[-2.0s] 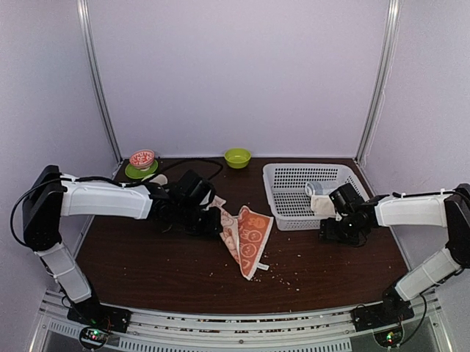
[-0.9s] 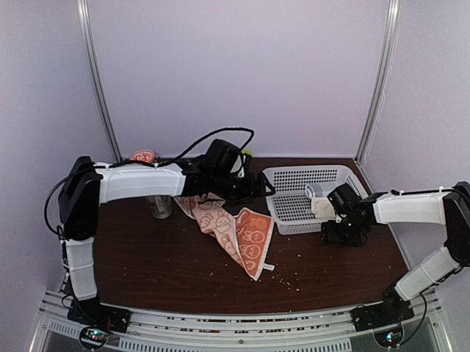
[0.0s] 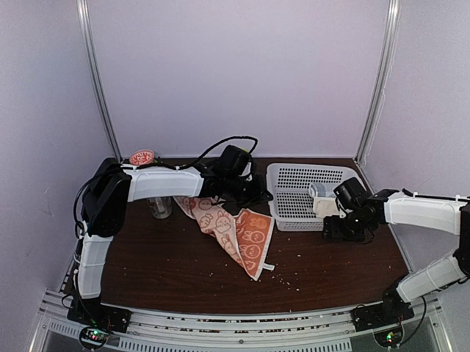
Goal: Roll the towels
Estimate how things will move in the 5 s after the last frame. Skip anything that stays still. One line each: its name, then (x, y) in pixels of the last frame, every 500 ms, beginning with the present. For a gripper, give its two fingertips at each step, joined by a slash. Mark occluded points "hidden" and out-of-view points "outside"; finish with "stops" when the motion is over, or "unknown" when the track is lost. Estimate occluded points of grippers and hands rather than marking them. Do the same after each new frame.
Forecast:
orange bunny-print towel: (233, 230) (233, 230) (233, 230) (231, 230) (231, 229) (231, 228) (231, 228) (230, 228) (230, 228) (224, 211) (257, 234)
white plastic basket: (317, 197) (317, 197) (318, 198) (311, 192) (314, 179) (316, 171) stops
rolled blue towel: (326, 190) (326, 190) (326, 191) (328, 189) (328, 176) (328, 168) (329, 167) (329, 166) (329, 166) hidden hidden
rolled cream towel: (331, 207) (331, 207) (331, 207) (328, 202) (329, 187) (330, 179) (331, 178) (332, 178) (332, 178) hidden hidden
robot's left gripper: (270, 200)/(272, 199) (270, 200)/(271, 199) (255, 207)/(275, 198) (215, 197)/(242, 185) (191, 217)/(218, 208) (186, 220)/(213, 212) (165, 208)/(193, 203) (153, 223)/(178, 221) (156, 230)/(180, 228) (155, 220)/(178, 217) (146, 197)/(166, 191)
robot's right gripper: (323, 234)/(346, 236) (321, 229)/(335, 229) (304, 248)/(304, 248) (298, 223)/(298, 223) (320, 203)/(320, 203) (337, 192)/(337, 192) (311, 197)/(323, 199) (253, 250)/(268, 244) (240, 265)/(250, 259) (252, 209)/(253, 209) (295, 172)/(295, 172)

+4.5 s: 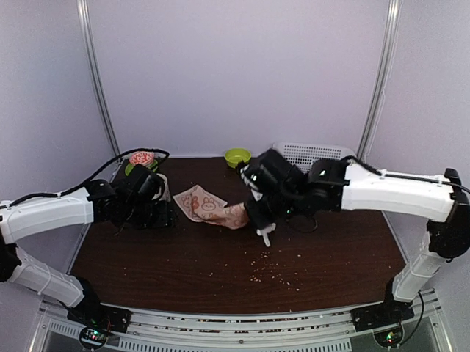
orange bunny-print towel: (224, 210) (258, 235) (291, 259) (298, 263) (298, 263) (297, 263) (297, 263) (298, 262) (298, 262) (299, 258) (298, 254)
robot's left gripper: (155, 220)/(178, 217) (146, 197)/(166, 191) (217, 244)/(236, 258) (239, 256)/(256, 271) (239, 258)/(255, 274) (234, 247)/(251, 263) (227, 248)/(245, 264) (227, 249)/(245, 264) (226, 250)/(244, 265) (221, 233)/(247, 252) (226, 245)/(246, 266)
robot's right gripper: (252, 209)/(253, 209) (295, 172)/(295, 172) (327, 200)/(327, 200) (327, 190)/(327, 190) (326, 199)/(340, 202) (312, 241)/(322, 239) (309, 252)/(321, 248) (315, 257)/(321, 255) (321, 253)/(321, 253) (317, 176)/(318, 176) (310, 182)/(310, 182)

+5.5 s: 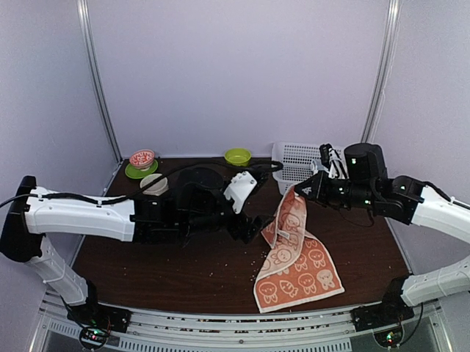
orange bunny-print towel: (297, 257) (297, 258) (298, 256) (298, 253) (298, 255) (298, 256) (298, 255) (297, 254) (287, 249) (269, 237) (262, 235)
robot's left gripper: (251, 194)/(273, 218) (260, 214)/(278, 237) (269, 211)/(287, 233) (258, 221)/(274, 240) (267, 294)/(268, 312) (263, 303)/(262, 321) (267, 295)/(267, 314) (262, 303)/(262, 309) (229, 252)/(229, 252) (201, 253)/(204, 259) (194, 254)/(210, 277)
robot's right gripper: (297, 188)/(297, 188) (303, 197)/(303, 197) (308, 189)/(309, 189) (314, 178)/(314, 178) (315, 186)/(315, 186) (313, 189)/(313, 189) (313, 189)/(313, 189) (318, 185)/(318, 185) (315, 135)/(316, 135) (328, 194)/(328, 194) (327, 217)/(340, 222)

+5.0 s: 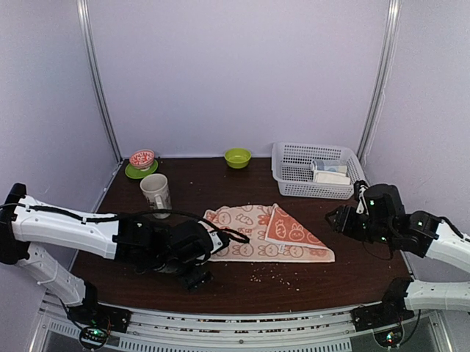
orange bunny-print towel: (262, 235) (262, 235) (262, 235) (261, 235) (256, 235) (255, 236) (246, 219) (242, 230) (244, 228) (263, 235) (260, 265)
robot's left gripper: (195, 254)/(211, 278) (173, 262)/(195, 275) (180, 263)/(198, 270) (195, 265)/(196, 265) (186, 250)/(187, 250) (184, 251)/(185, 251) (174, 207)/(175, 207) (154, 217)/(155, 218) (167, 190)/(168, 190) (181, 242)/(181, 242) (202, 226)/(202, 226)
robot's right gripper: (327, 216)/(340, 222) (318, 230)/(329, 232) (317, 229)/(327, 231) (319, 229)/(328, 231) (324, 255)/(336, 257) (322, 261)/(331, 263) (332, 196)/(332, 196) (353, 195)/(353, 196) (333, 195)/(333, 195) (349, 209)/(349, 209) (327, 220)/(327, 220)

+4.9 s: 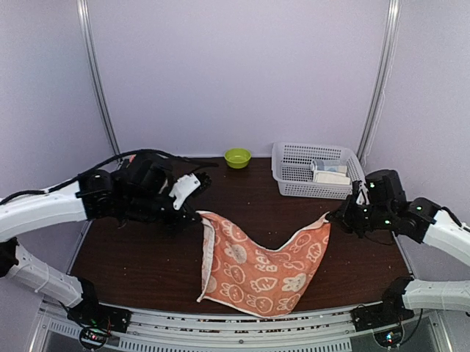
orange bunny-print towel: (261, 267) (258, 257) (258, 254) (258, 254) (258, 254) (256, 255) (254, 257) (253, 258) (253, 259) (255, 257) (259, 250)
robot's left gripper: (200, 220)/(200, 220) (201, 224)/(202, 224) (189, 210)/(207, 220) (192, 210)/(208, 212) (199, 217)/(204, 217) (201, 214)/(201, 214) (193, 227)/(193, 227) (194, 225)/(194, 225) (197, 227)/(197, 227) (198, 222)/(199, 223) (190, 219)/(190, 219)
robot's right gripper: (328, 216)/(328, 216) (321, 213)/(321, 213) (309, 202)/(321, 209) (314, 206)/(326, 212) (315, 204)/(328, 209) (317, 204)/(330, 208) (316, 213)/(329, 216) (316, 208)/(328, 213) (318, 209)/(325, 212) (327, 218)/(327, 218) (340, 193)/(340, 193)

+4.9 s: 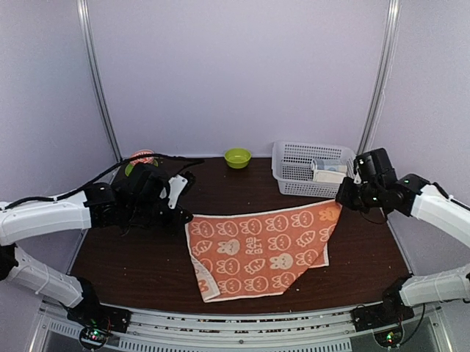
orange bunny-print towel: (258, 249) (264, 259) (266, 264) (266, 252) (267, 235) (265, 244) (264, 250) stops
robot's left gripper: (191, 218)/(192, 218) (169, 231)/(170, 232) (193, 234)/(193, 234) (196, 203)/(197, 204) (199, 200)/(200, 200) (197, 221)/(197, 222) (193, 232)/(194, 233) (185, 235)/(196, 243) (176, 242)/(200, 240) (179, 256)/(189, 252) (181, 260)/(188, 257)
robot's right gripper: (338, 196)/(338, 196) (374, 196)/(374, 196) (347, 220)/(347, 220) (338, 210)/(338, 211) (330, 190)/(330, 190) (337, 221)/(337, 221) (340, 229)/(340, 229) (339, 232)/(339, 232) (338, 233)/(339, 233) stops

